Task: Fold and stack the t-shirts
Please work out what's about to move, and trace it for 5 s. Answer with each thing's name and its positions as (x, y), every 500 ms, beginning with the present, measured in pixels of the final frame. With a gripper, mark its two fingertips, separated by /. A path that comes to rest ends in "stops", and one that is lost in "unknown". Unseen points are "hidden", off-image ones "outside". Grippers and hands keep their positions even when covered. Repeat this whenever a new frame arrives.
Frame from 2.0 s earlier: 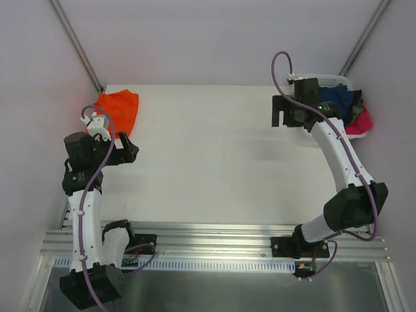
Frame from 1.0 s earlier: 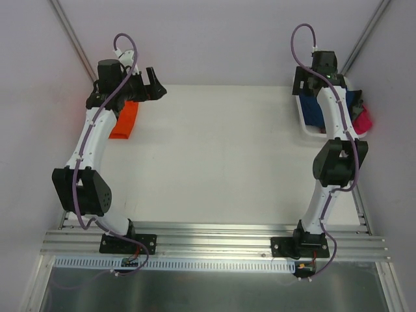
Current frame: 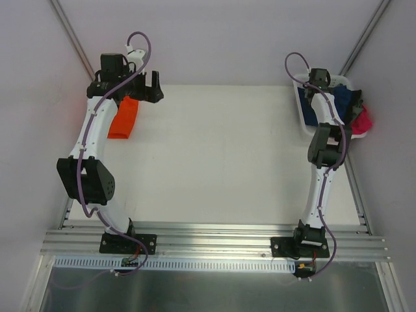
navy blue t-shirt: (325, 106) (313, 91) (282, 98) (230, 137) (228, 148) (228, 148) (229, 149) (229, 150) (230, 152) stops
robot's left gripper: (143, 91)/(163, 95) (141, 92)/(162, 97) (139, 103)/(160, 104) (128, 96)/(151, 94) (126, 95)/(150, 93) (119, 96)/(145, 95) (119, 95)/(144, 94) (117, 94)/(143, 92) (111, 99)/(136, 95) stops
robot's right gripper: (321, 107)/(326, 106) (324, 98)/(324, 98) (287, 60)/(287, 60) (250, 116)/(255, 114) (234, 117)/(242, 114) (204, 133)/(210, 130) (201, 144)/(209, 139) (210, 144)/(210, 144) (209, 111)/(209, 111) (238, 54)/(238, 54) (262, 63)/(262, 63)

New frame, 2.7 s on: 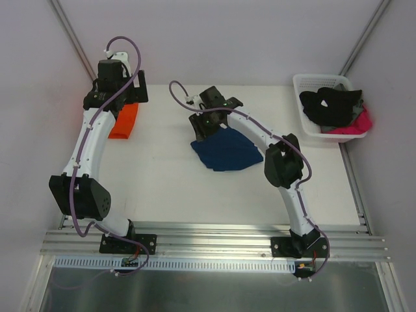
navy blue t-shirt: (228, 148) (229, 150) (230, 151) (230, 152) (231, 154) (232, 155) (233, 157) (233, 158) (234, 159) stops
robot's left gripper: (119, 96)/(144, 94) (118, 94)/(143, 93) (117, 96)/(143, 94) (109, 99)/(134, 94) (110, 100)/(134, 94) (109, 100)/(134, 94) (106, 94)/(131, 87) (106, 92)/(131, 86) (119, 95)/(143, 92) (121, 101)/(145, 97) (123, 101)/(146, 97)
robot's right gripper: (198, 140)/(205, 136) (203, 146)/(211, 141) (211, 141)/(211, 141) (207, 78)/(207, 78) (263, 55)/(263, 55) (261, 64)/(261, 64) (261, 93)/(261, 93) (237, 165)/(251, 147) (238, 131)/(252, 124) (231, 138)/(237, 133) (236, 155)/(242, 150)

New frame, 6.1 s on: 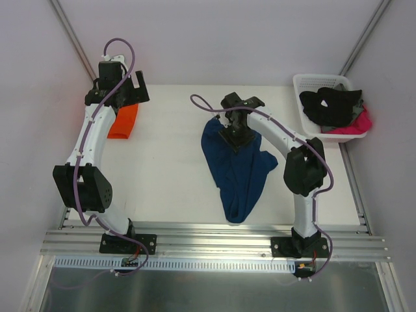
robot's right gripper: (237, 154)/(245, 148) (248, 152)/(256, 147) (247, 144)/(254, 140) (253, 140)/(257, 138) (240, 147)/(240, 147) (233, 150)/(245, 143) (248, 138)/(257, 134) (243, 139)/(249, 137) (245, 142)/(250, 140) (244, 145)/(249, 143) (242, 145)/(246, 144)

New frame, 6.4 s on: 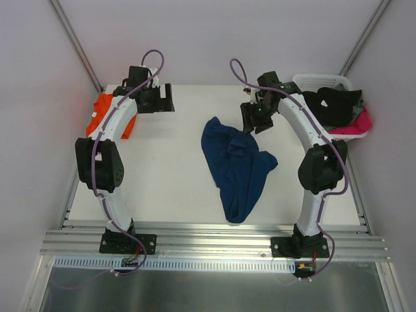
robot's left gripper: (153, 111)/(173, 110) (159, 105)/(181, 107) (156, 104)/(178, 107) stops
robot's right gripper: (245, 135)/(255, 133) (242, 143)/(249, 142) (239, 145)/(247, 145) (239, 148)/(246, 148) (243, 148)/(243, 148) (242, 140)/(242, 140) (241, 133)/(247, 133) (238, 142)/(245, 142) (237, 144)/(245, 144) (240, 143)/(247, 143) (238, 145)/(238, 145)

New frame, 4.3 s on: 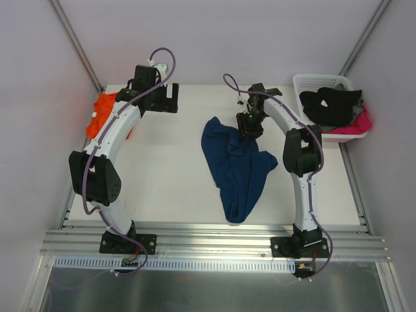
navy blue t-shirt: (237, 165) (238, 164) (239, 162) (240, 161) (241, 160) (241, 158) (242, 157) (243, 155) (244, 154) stops
robot's left gripper: (155, 106)/(177, 108) (155, 106)/(177, 108) (155, 106)/(177, 108) (155, 106)/(177, 108) (154, 107)/(177, 110) (154, 107)/(176, 110) (154, 107)/(176, 110) (154, 107)/(176, 110) (162, 111)/(183, 114) (183, 114)/(200, 116) (196, 123)/(211, 123)
robot's right gripper: (240, 143)/(248, 143) (238, 144)/(239, 144) (239, 138)/(239, 138) (232, 140)/(240, 138) (238, 144)/(246, 143) (238, 142)/(244, 141) (239, 144)/(239, 144) (241, 128)/(241, 128) (244, 111)/(244, 111) (255, 123)/(255, 123) (273, 100)/(273, 100)

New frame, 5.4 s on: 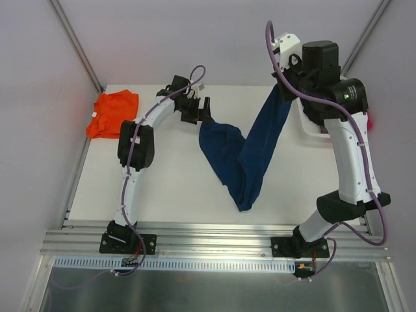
navy blue t-shirt: (246, 150) (245, 150) (244, 150) (243, 150) (242, 149) (241, 149) (240, 149) (239, 149) stops
robot's left gripper: (197, 123)/(213, 123) (200, 126)/(215, 125) (206, 127)/(220, 127) (205, 141)/(206, 141) (164, 112)/(165, 112) (147, 115)/(165, 116) (153, 107)/(172, 107) (149, 134)/(167, 130) (143, 136)/(160, 131) (140, 139)/(153, 134) (144, 142)/(154, 138)
robot's right gripper: (279, 86)/(279, 86) (317, 112)/(317, 112) (316, 131)/(316, 131) (312, 127)/(312, 127) (305, 123)/(305, 123) (304, 111)/(304, 111) (293, 117)/(293, 117) (291, 117)/(291, 117) (291, 116)/(291, 116) (292, 114)/(292, 114) (295, 113)/(295, 113)

